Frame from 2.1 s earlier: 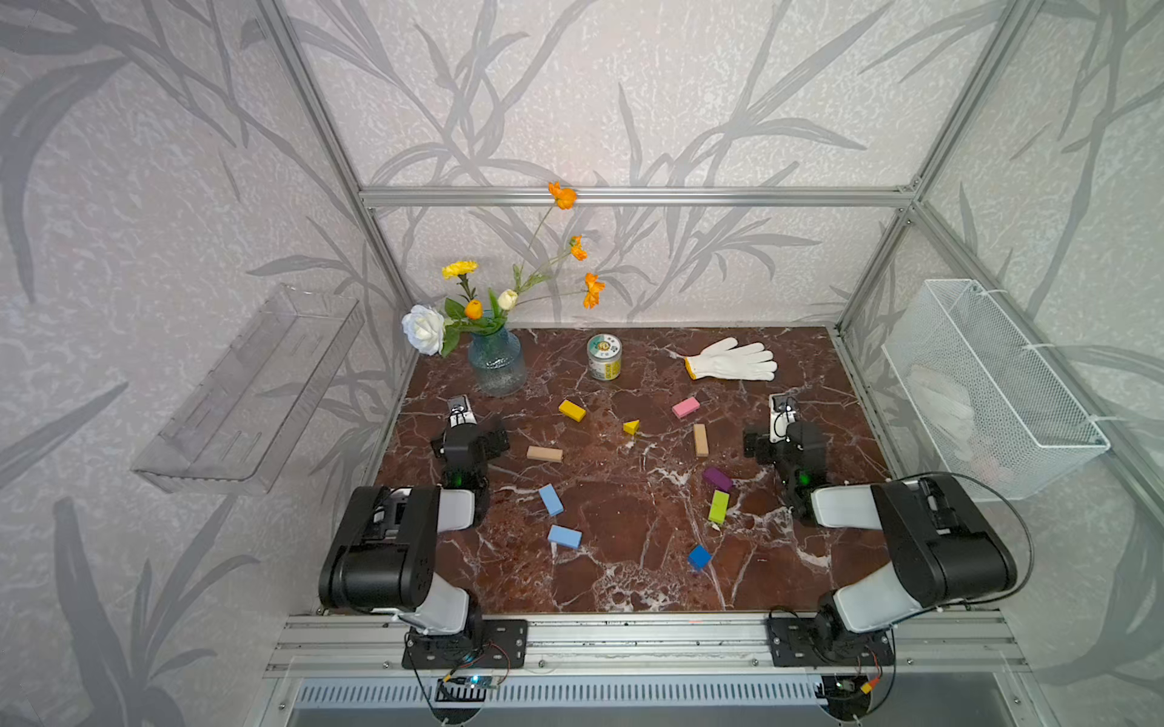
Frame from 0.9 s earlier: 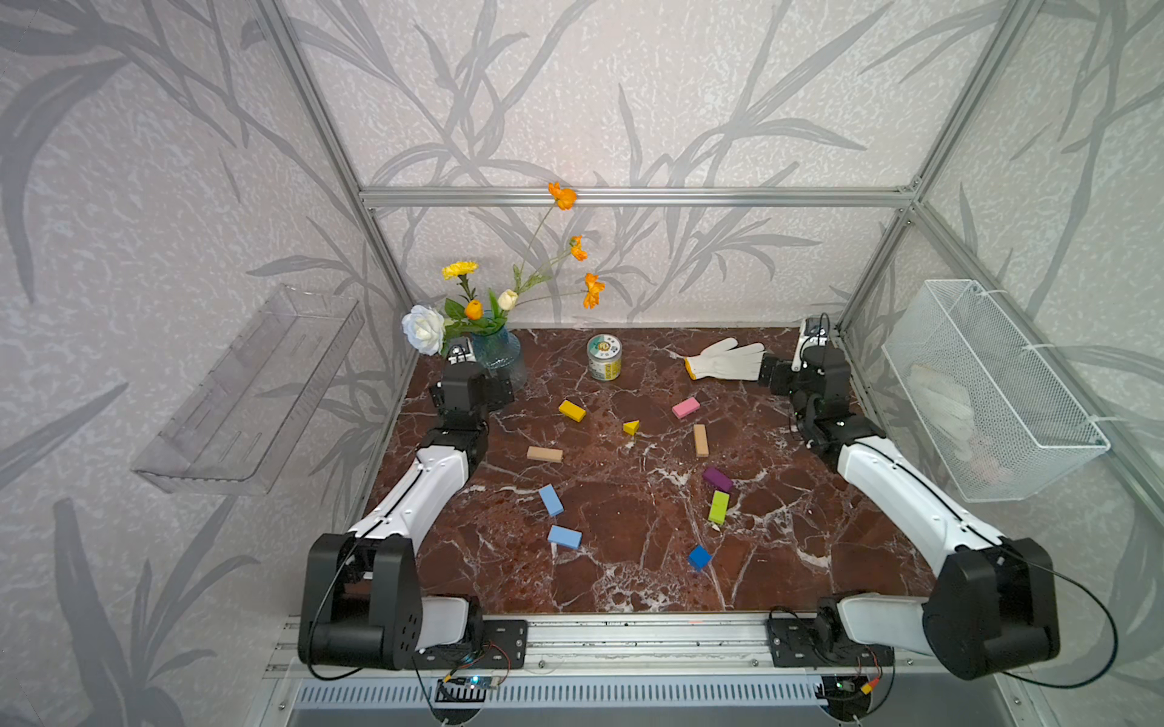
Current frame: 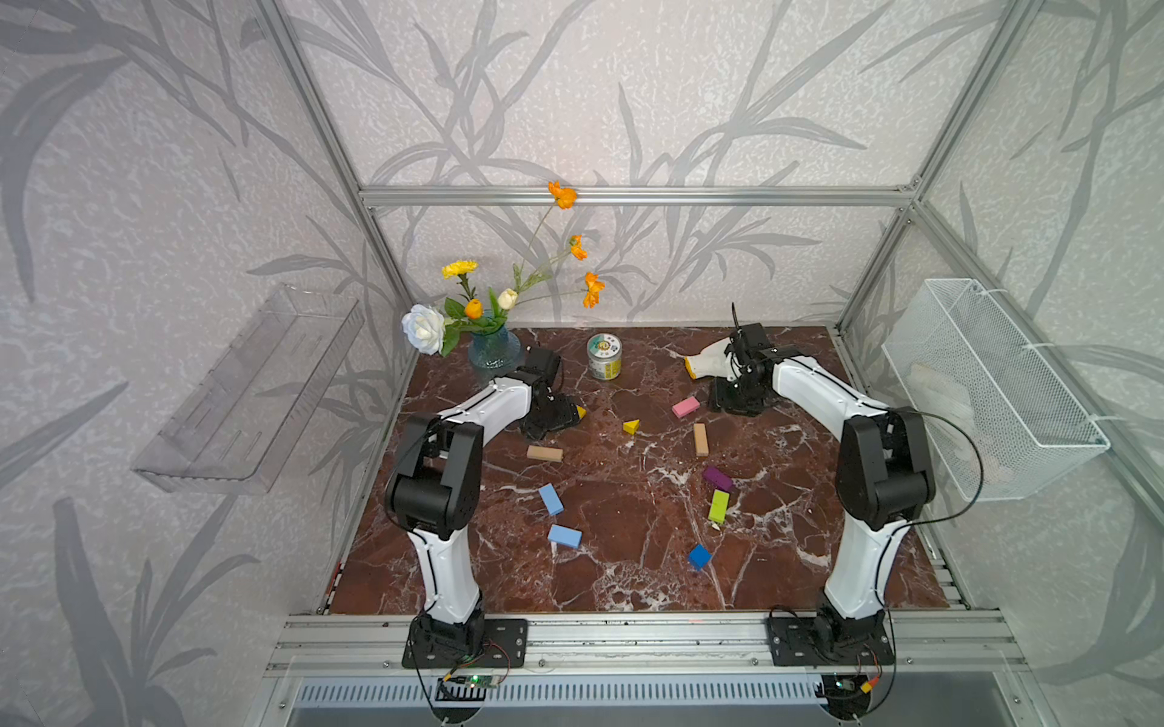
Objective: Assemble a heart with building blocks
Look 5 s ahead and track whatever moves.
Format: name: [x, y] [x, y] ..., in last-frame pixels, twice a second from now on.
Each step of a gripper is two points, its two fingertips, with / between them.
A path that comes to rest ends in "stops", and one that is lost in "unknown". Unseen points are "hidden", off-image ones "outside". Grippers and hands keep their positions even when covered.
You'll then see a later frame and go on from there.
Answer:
left gripper: [564, 423]/[542, 434] [568, 415]/[547, 426] [572, 407]/[551, 418] [574, 400]/[554, 411] [570, 401]/[550, 412] [569, 402]/[549, 413] [566, 402]/[546, 413] stops
right gripper: [720, 407]/[742, 413] [709, 405]/[730, 411] [697, 402]/[719, 409] [681, 401]/[702, 409] [652, 409]/[667, 418] [630, 418]/[643, 429] stops

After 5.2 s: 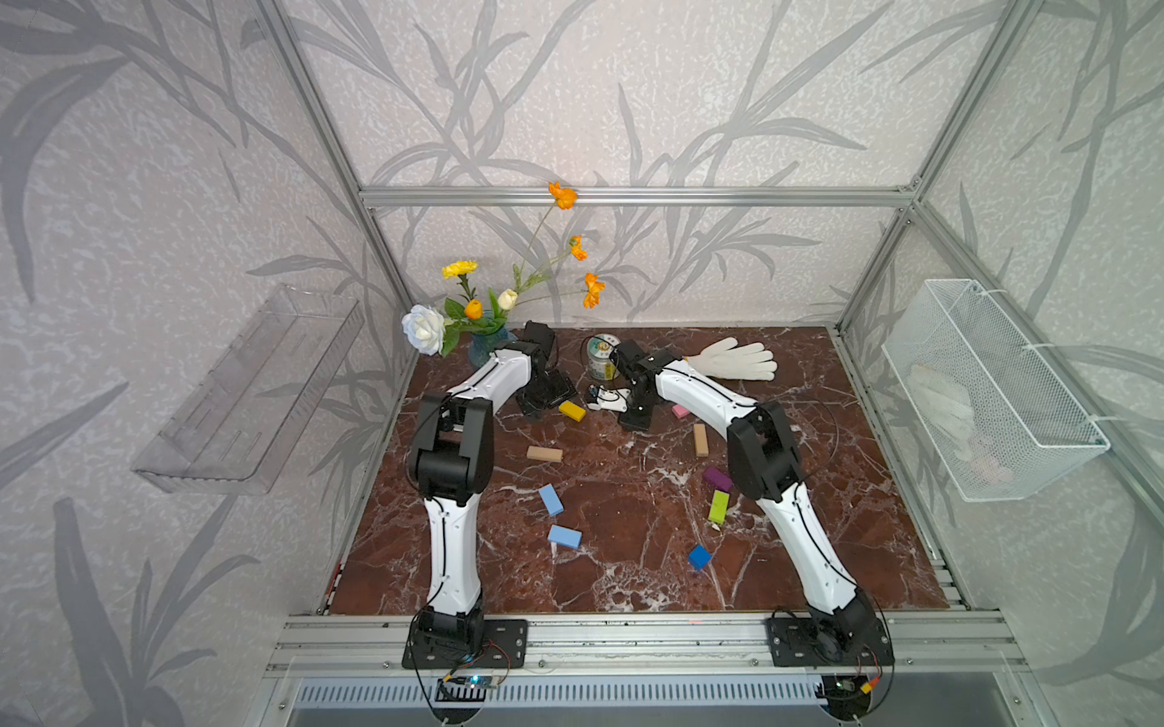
left gripper: [558, 402]/[538, 413] [561, 401]/[541, 411] [572, 396]/[552, 407] [577, 398]/[557, 409] [578, 403]/[560, 413] stops
right gripper: [626, 420]/[638, 427] [636, 418]/[651, 428] [696, 384]/[714, 391] [710, 378]/[729, 384] [700, 387]/[720, 395] [699, 391]/[719, 398] [687, 398]/[706, 407] stops

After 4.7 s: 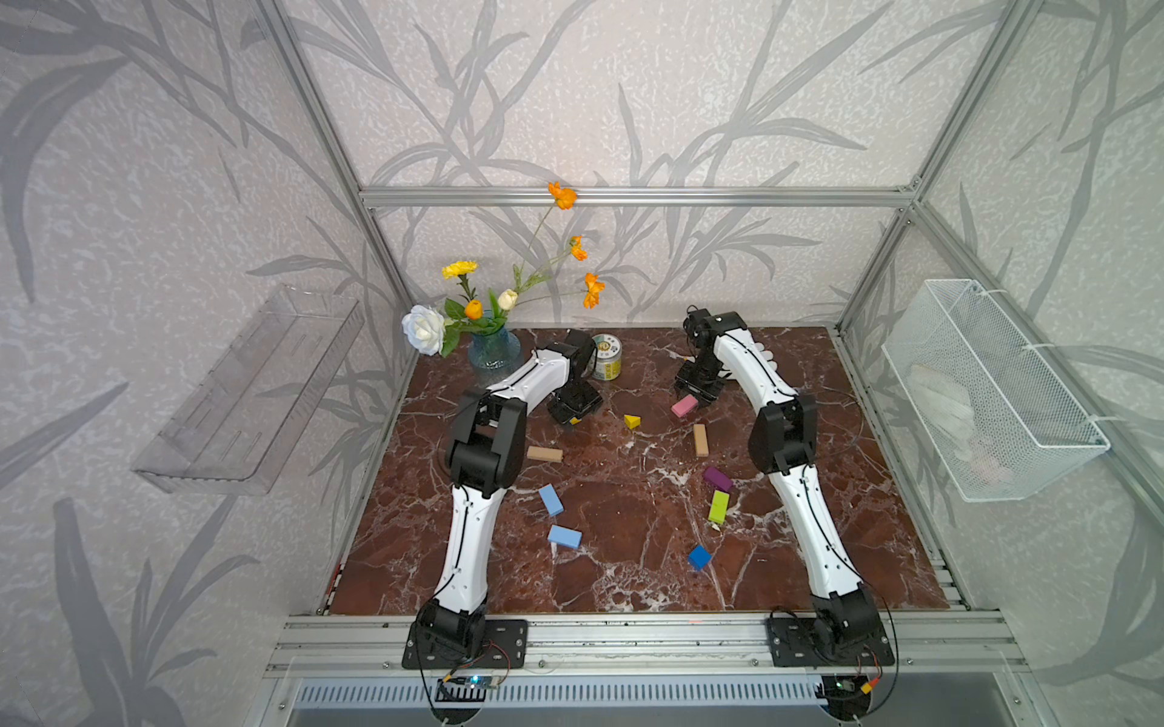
pink block: [684, 405] [681, 410] [666, 418] [652, 429] stops
right gripper: [682, 398]/[697, 405] [677, 401]/[692, 406] [662, 409]/[677, 414] [648, 418]/[663, 423] stops

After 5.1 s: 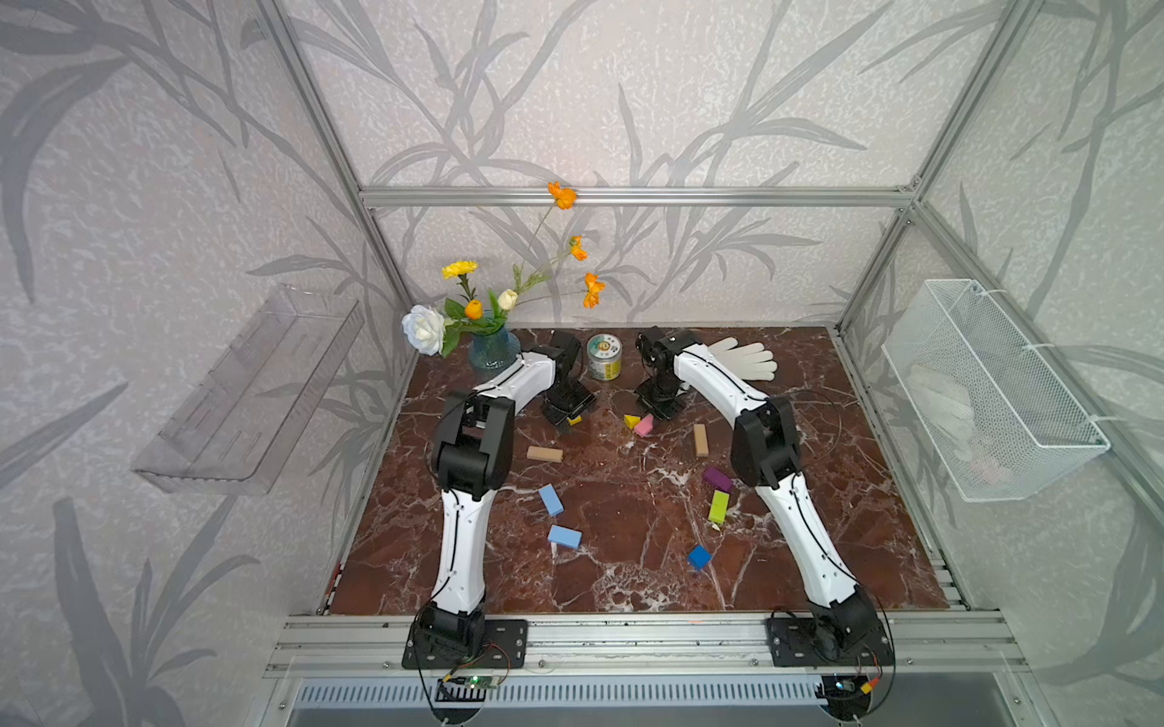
yellow rectangular block: [571, 414] [571, 414] [571, 414] [571, 414] [571, 414] [571, 414] [571, 414] [571, 414] [570, 414] [577, 417] [593, 422]
right gripper: [644, 414]/[657, 422] [640, 409]/[653, 417] [638, 409]/[651, 416] [638, 408]/[652, 416] [637, 404]/[659, 415] [656, 393]/[678, 404] [672, 378]/[695, 388] [674, 378]/[697, 389] [684, 385]/[706, 397] [690, 389]/[712, 401] [692, 391]/[714, 403]

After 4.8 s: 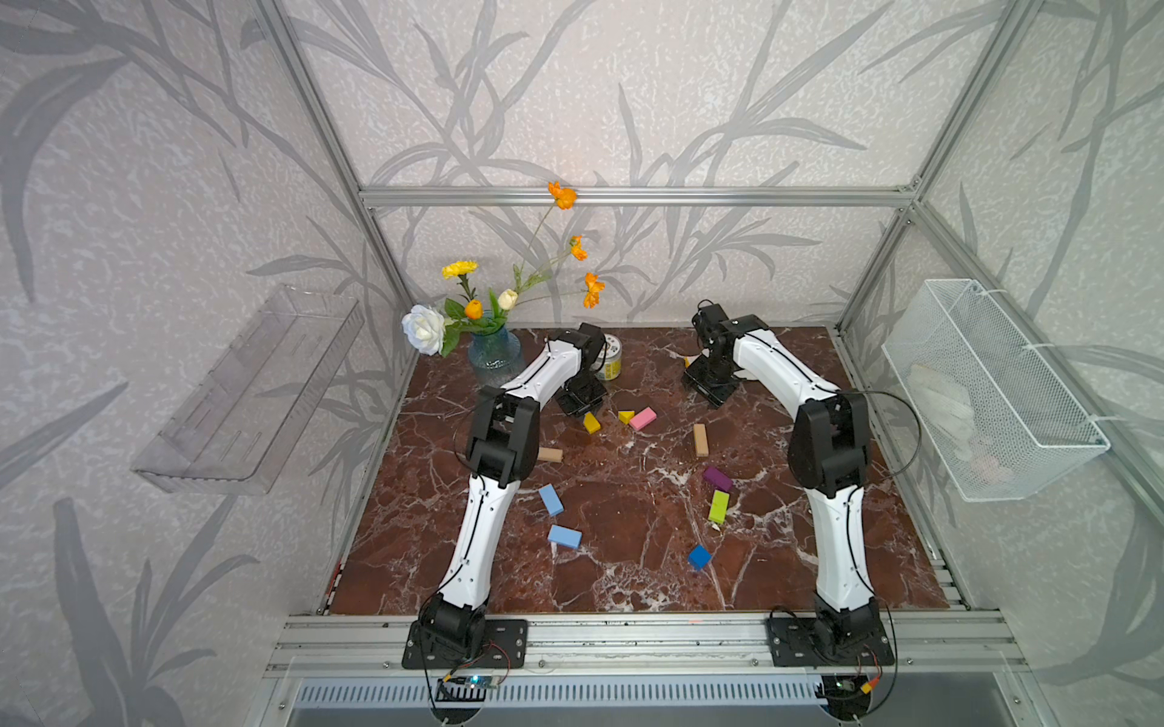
yellow rectangular block: [589, 422] [600, 423] [605, 422] stops
left gripper: [593, 413]/[580, 418] [602, 414]/[589, 420] [607, 413]/[594, 420] [609, 413]/[596, 420] [611, 412]/[598, 420] [613, 411]/[601, 420] [615, 411]/[602, 420] [615, 411]/[602, 420] [617, 411]/[604, 420] [624, 405]/[600, 418] [620, 400]/[595, 413]

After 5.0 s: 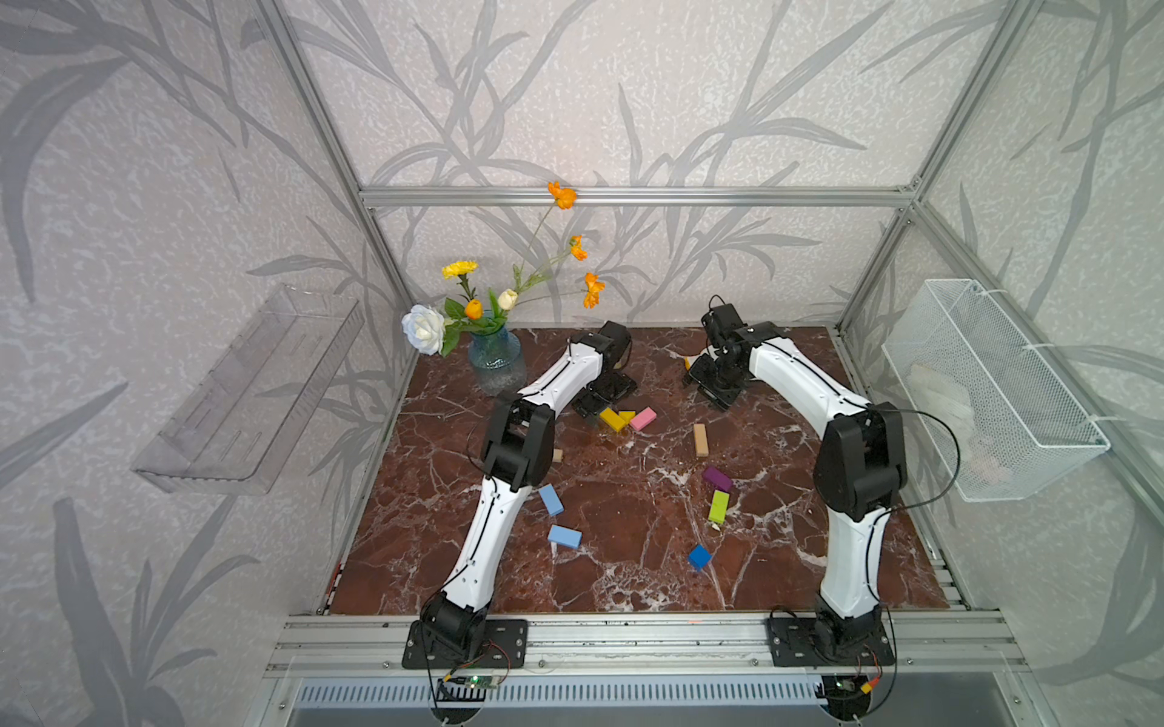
plain wooden block: [544, 454] [544, 454] [544, 454] [544, 454] [545, 454] [559, 450] [566, 448] stops
plain wooden block: [700, 440] [700, 440] [700, 440] [700, 440] [699, 446] [688, 438] [683, 436] [679, 436] [676, 436] hidden hidden
left gripper: [620, 400]/[595, 413] [578, 427]/[554, 440] [552, 444]/[530, 457] [548, 447]/[532, 459] [550, 447]/[536, 454] [566, 444]/[551, 445] [574, 443]/[560, 442] [580, 443]/[566, 440] stops
right gripper: [697, 389]/[718, 402] [695, 415]/[722, 422] [694, 431]/[721, 434] [693, 431]/[714, 433] [692, 437]/[707, 435] [678, 434]/[691, 427] [673, 435]/[686, 428] stops

